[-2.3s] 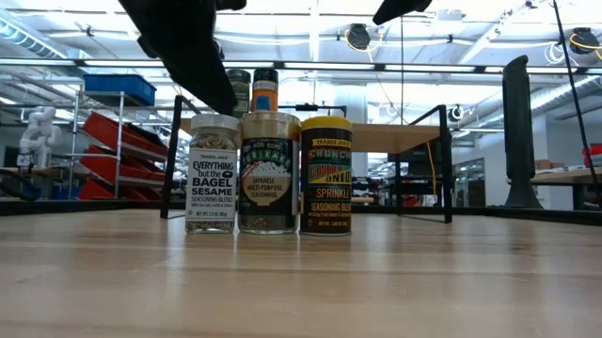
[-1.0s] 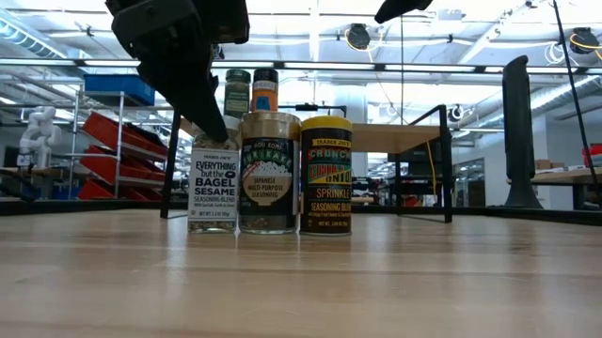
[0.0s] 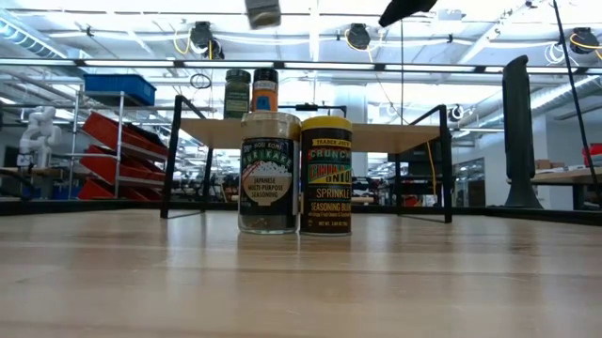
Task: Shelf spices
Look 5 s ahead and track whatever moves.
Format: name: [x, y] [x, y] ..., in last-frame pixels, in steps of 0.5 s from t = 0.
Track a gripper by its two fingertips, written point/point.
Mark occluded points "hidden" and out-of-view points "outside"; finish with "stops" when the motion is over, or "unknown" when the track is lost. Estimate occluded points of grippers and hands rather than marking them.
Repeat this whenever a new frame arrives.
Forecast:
white-capped bagel seasoning jar: [261, 0] [304, 0] [323, 59] [327, 91] [323, 99] [321, 99] [321, 98] [320, 99] [317, 102] stops
robot's left gripper: outside outside [323, 42]/[323, 40] [328, 74]/[327, 73] [325, 81]/[325, 79] [324, 82]/[323, 80] [323, 82]/[321, 79] [324, 82]/[322, 78] [318, 78]/[318, 76] outside outside
robot's right gripper: outside/[382, 26] outside/[394, 24] outside/[402, 4] outside/[404, 5] outside/[403, 5] outside/[403, 5] outside/[403, 5] outside/[403, 5] outside/[403, 4] outside/[381, 4] [341, 51]/[333, 80]

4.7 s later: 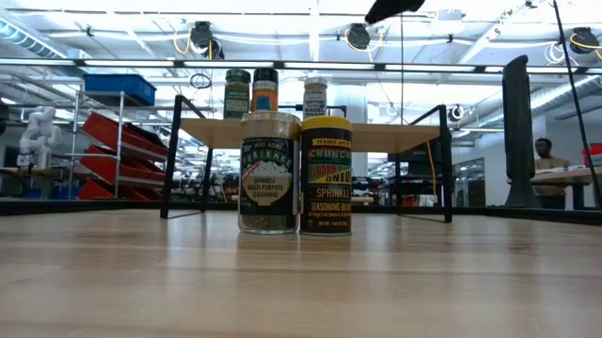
yellow-capped chili onion shaker: [325, 176] [325, 176] [326, 176] [338, 158] [362, 79] [371, 6] [363, 27] [352, 67] [345, 91] [343, 97] [342, 100]
robot's left gripper: outside outside outside [224, 44]/[219, 34] [235, 58]/[233, 48] [239, 47]/[238, 33] [254, 34]/[256, 15] [256, 41]/[259, 23] [254, 51]/[256, 34] [252, 46]/[251, 27] [254, 45]/[254, 25]
robot's right gripper: outside/[367, 24] [340, 75]/[330, 115] [331, 128]/[321, 156] [331, 134]/[324, 150] [366, 30]/[354, 58] outside outside/[367, 10] [352, 46]/[350, 57] [343, 74]/[342, 85] [342, 76]/[341, 88] [340, 81]/[340, 94]

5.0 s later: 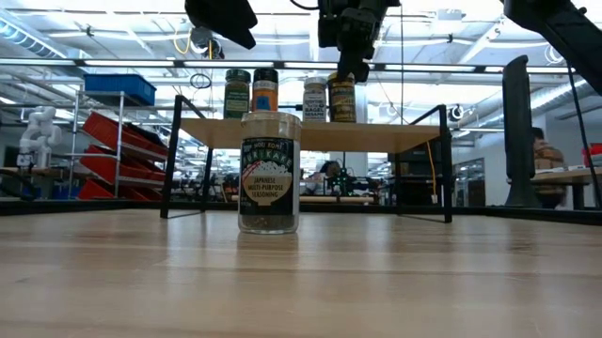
black-labelled furikake jar: [269, 173] [269, 173] [269, 173] [269, 173] [269, 173] [271, 173] [273, 171] [275, 170] [290, 121] [309, 60] [319, 33]
robot's left gripper: [254, 45]/[254, 25] [254, 44]/[254, 25] [265, 44]/[268, 23] [273, 113]/[276, 107] [275, 130]/[277, 119] [280, 136]/[282, 127] [282, 146]/[286, 140] [282, 144]/[285, 140] [282, 97]/[283, 83] [312, 26]/outside [319, 21]/outside
robot's right gripper: [340, 81]/[340, 94] [340, 79]/[339, 95] [350, 21]/[350, 40] outside outside/[416, 18] [416, 11]/[401, 38] [411, 5]/[396, 33] [410, 4]/[395, 32] [380, 15]/[368, 41] [367, 7]/[354, 45] [336, 14]/[325, 57]

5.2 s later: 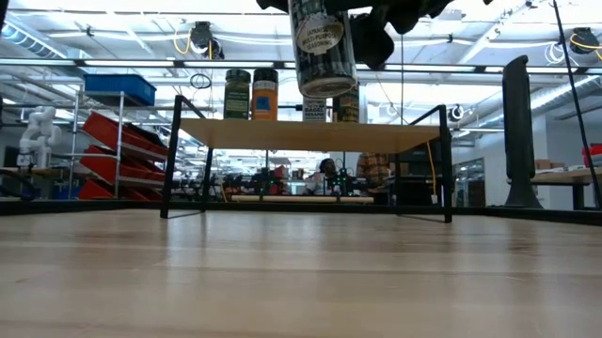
black-labelled furikake jar: [321, 32] [319, 32] [319, 30] [319, 25] [321, 18] [317, 5] [318, 5] [319, 3] [320, 2] [337, 6] [394, 0]
robot's left gripper: [319, 21]/outside [319, 22]/outside [321, 21]/outside [324, 16]/outside [320, 9]/outside outside outside outside outside outside outside
robot's right gripper: [328, 11]/[317, 55] [324, 17]/[316, 47] [324, 16]/[316, 46] [319, 0]/[310, 37] outside/[308, 35] outside/[304, 31] outside/[301, 25] outside/[300, 16] outside/[301, 15] outside/[313, 18] outside

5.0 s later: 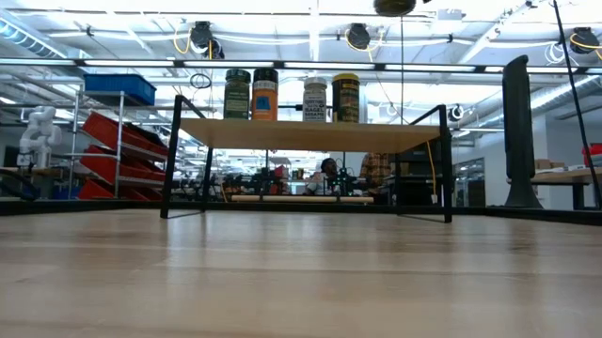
black-labelled furikake jar: [394, 0] [391, 27] [387, 54] [384, 82] [380, 93] [378, 100] stops
robot's left gripper: outside [260, 13]/outside [259, 14]/outside [260, 13]/outside [260, 13]/outside [259, 14]/outside [259, 14]/outside [260, 14]/outside [261, 12]/outside outside outside
robot's right gripper: outside outside/[398, 10] [384, 42]/[377, 56] [377, 74]/[369, 87] [372, 90]/[364, 100] [369, 99]/[362, 110] [370, 99]/[362, 112] [371, 76]/[366, 88] [408, 8]/[402, 27] outside/[485, 5] [539, 7]/[539, 7]

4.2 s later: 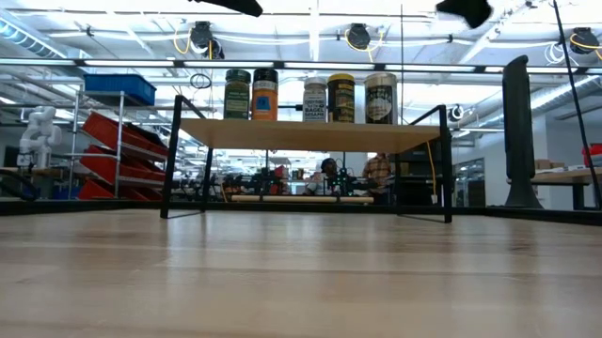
robot's left gripper: [262, 12]/outside outside outside [295, 39]/[295, 39] [304, 12]/[304, 12] [313, 22]/[313, 22] [287, 46]/[287, 46] [211, 14]/[211, 14] [178, 31]/[178, 31] [169, 49]/[169, 49] [172, 31]/[172, 31]
robot's right gripper: outside/[433, 9] outside/[510, 6] outside outside outside [495, 20]/[495, 20] [483, 75]/[483, 75] [484, 77]/[484, 77] [483, 80]/[483, 80] [486, 84]/[486, 84] [478, 89]/[478, 89]

